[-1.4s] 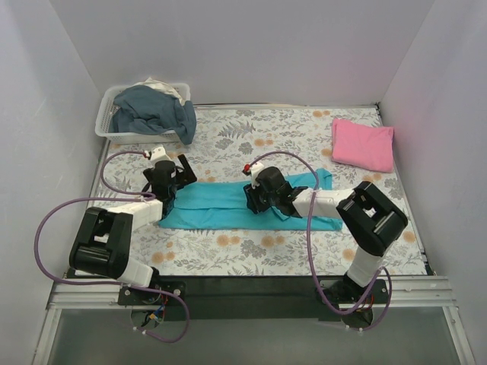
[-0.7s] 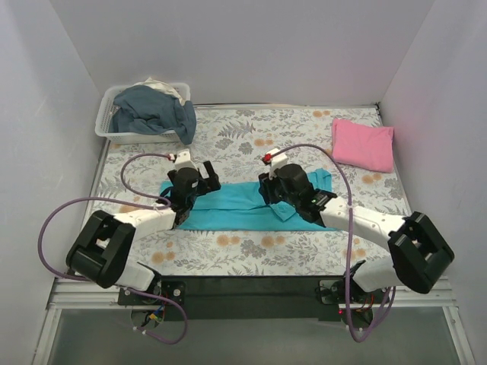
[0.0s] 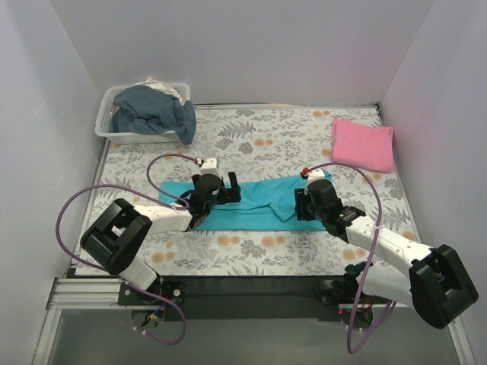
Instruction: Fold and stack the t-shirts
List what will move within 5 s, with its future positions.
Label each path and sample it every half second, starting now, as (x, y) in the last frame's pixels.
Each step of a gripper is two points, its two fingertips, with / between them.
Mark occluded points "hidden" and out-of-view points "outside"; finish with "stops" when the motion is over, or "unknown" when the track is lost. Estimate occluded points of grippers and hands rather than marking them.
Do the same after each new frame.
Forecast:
robot's left gripper: (216, 189)/(241, 188) (267, 204)/(289, 208) (272, 215)/(291, 218) (280, 215)/(290, 216) (282, 214)/(286, 214) (276, 215)/(279, 216) (273, 224)/(278, 225) (264, 219)/(280, 222) (240, 187)/(256, 186) (217, 192)/(233, 189) (211, 198)/(226, 193)
robot's right gripper: (296, 208)/(307, 205) (308, 200)/(320, 199) (310, 199)/(322, 198) (310, 200)/(322, 198) (309, 201)/(321, 200) (310, 201)/(322, 200) (310, 201)/(322, 200) (308, 212)/(320, 211) (300, 227)/(311, 224) (298, 200)/(310, 198) (305, 202)/(316, 201)

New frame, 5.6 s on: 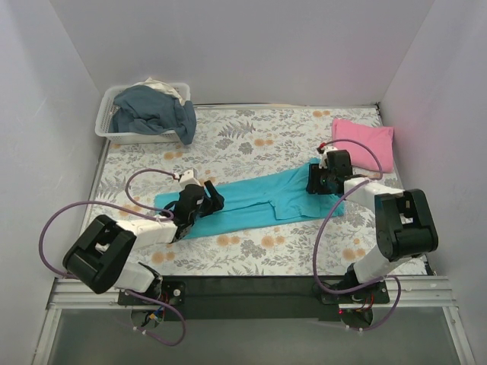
turquoise t-shirt: (253, 202) (254, 196) (256, 193) (256, 196) (256, 196) (258, 195) (259, 193) (261, 192) stops
robot's left gripper: (208, 203)/(222, 198) (214, 212)/(228, 207) (235, 225)/(249, 222) (245, 212)/(263, 213) (219, 231)/(237, 232) (219, 235)/(237, 235) (235, 235)/(251, 235) (251, 236)/(265, 236) (252, 227)/(270, 229) (238, 215)/(256, 217) (226, 245)/(244, 247)
robot's right gripper: (308, 188)/(318, 188) (295, 161)/(305, 161) (280, 145)/(288, 144) (276, 138)/(286, 136) (287, 161)/(298, 159) (281, 168)/(291, 166) (274, 154)/(284, 152) (265, 140)/(275, 138) (260, 132)/(269, 130) (278, 143)/(290, 138) (284, 212)/(297, 208)

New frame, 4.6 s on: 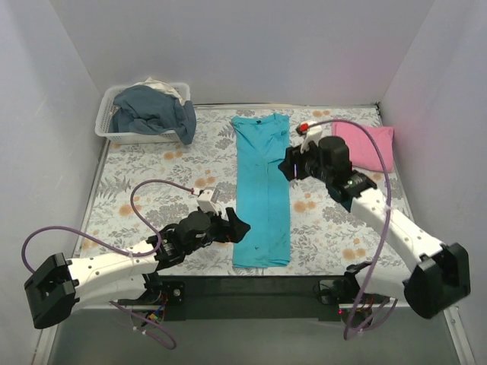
turquoise t-shirt: (263, 191) (263, 191) (263, 191) (263, 191) (263, 191) (263, 191) (263, 191) (263, 191) (263, 185) (263, 177) (263, 170)
robot's left gripper: (231, 223)/(250, 226) (224, 252)/(242, 254) (226, 260)/(243, 259) (231, 260)/(246, 259) (235, 265)/(248, 265) (235, 266)/(247, 265) (234, 266)/(241, 266) (236, 264)/(238, 264) (237, 253)/(239, 253) (243, 227)/(245, 227) (244, 199)/(246, 198)
robot's right gripper: (279, 164)/(292, 159) (285, 222)/(297, 217) (284, 257)/(295, 253) (283, 260)/(295, 257) (280, 258)/(292, 256) (278, 259)/(289, 256) (280, 259)/(287, 258) (285, 258)/(287, 258) (281, 247)/(283, 246) (282, 226)/(284, 225) (281, 203)/(283, 203)

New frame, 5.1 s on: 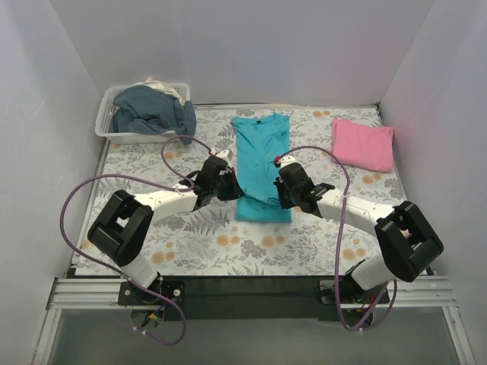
robot's left gripper: (242, 194)/(245, 194) (242, 180)/(244, 180) (242, 175)/(244, 175) (241, 169)/(243, 168) (223, 166)/(242, 162) (239, 173)/(257, 171) (251, 190)/(269, 189) (253, 194)/(270, 194) (236, 191)/(256, 191) (226, 214)/(245, 212) (233, 210)/(247, 209)
robot's right gripper: (280, 200)/(282, 199) (277, 182)/(279, 182) (281, 177)/(282, 177) (281, 171)/(283, 171) (278, 162)/(297, 157) (270, 171)/(285, 166) (262, 180)/(276, 175) (267, 165)/(282, 162) (280, 186)/(295, 182) (284, 204)/(299, 200) (282, 207)/(295, 204)

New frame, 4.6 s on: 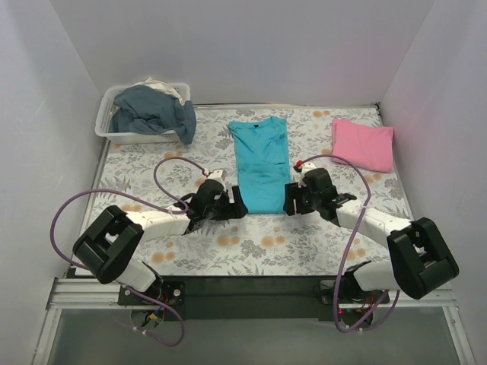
robot's left gripper: (228, 212)/(247, 210) (235, 210)/(249, 209) (240, 209)/(250, 208) (244, 213)/(247, 213) (235, 233)/(237, 233) (244, 193)/(246, 193) (241, 162)/(244, 162) (244, 154)/(246, 153) (243, 144)/(245, 143) (239, 143)/(248, 141) (228, 131)/(249, 127)
robot's right gripper: (284, 207)/(299, 203) (282, 209)/(295, 206) (283, 209)/(292, 207) (286, 212)/(288, 212) (284, 237)/(286, 236) (281, 194)/(283, 194) (287, 164)/(289, 164) (287, 151)/(289, 150) (285, 142)/(287, 141) (279, 140)/(288, 138) (282, 132)/(303, 127)

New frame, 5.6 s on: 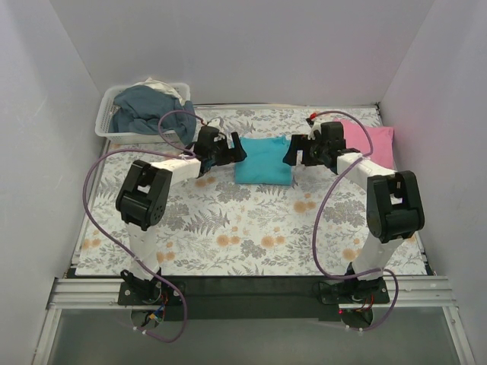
turquoise t-shirt: (263, 161) (263, 161) (260, 161) (258, 161) (254, 161) (254, 162) (272, 155) (299, 145) (328, 127) (339, 129) (343, 132)
robot's left gripper: (225, 159)/(246, 155) (231, 160)/(250, 156) (233, 160)/(251, 157) (234, 161)/(252, 158) (237, 162)/(253, 159) (234, 166)/(251, 163) (222, 168)/(240, 165) (218, 171)/(236, 168) (219, 172)/(236, 168) (219, 176)/(236, 172) (219, 177)/(237, 173)
robot's right gripper: (284, 160)/(302, 159) (280, 164)/(296, 165) (274, 162)/(288, 162) (260, 163)/(273, 162) (254, 162)/(263, 161) (258, 163)/(260, 163) (279, 156)/(281, 156) (305, 139)/(307, 138) (331, 119)/(333, 119) (346, 113)/(348, 112) (349, 127)/(352, 127)

